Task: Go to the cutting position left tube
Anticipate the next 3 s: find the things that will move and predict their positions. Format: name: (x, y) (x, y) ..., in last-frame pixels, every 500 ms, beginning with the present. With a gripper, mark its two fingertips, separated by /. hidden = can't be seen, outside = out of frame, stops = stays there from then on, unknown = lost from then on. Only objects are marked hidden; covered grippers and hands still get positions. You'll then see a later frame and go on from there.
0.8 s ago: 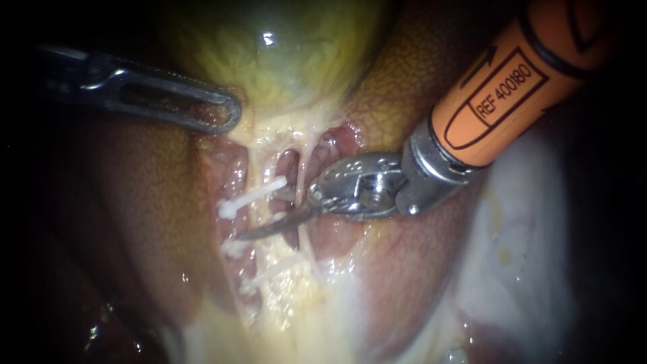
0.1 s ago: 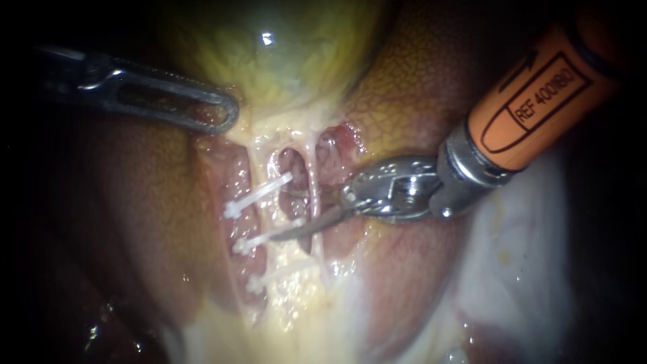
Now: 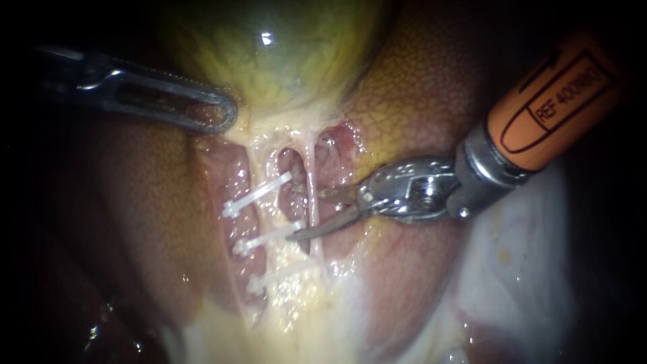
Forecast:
right gripper: (286, 239)/(296, 192) (336, 240)/(333, 187) (317, 236)/(313, 187) (299, 232)/(294, 188) (284, 230)/(279, 190) (258, 247)/(258, 206) (233, 254)/(218, 216)

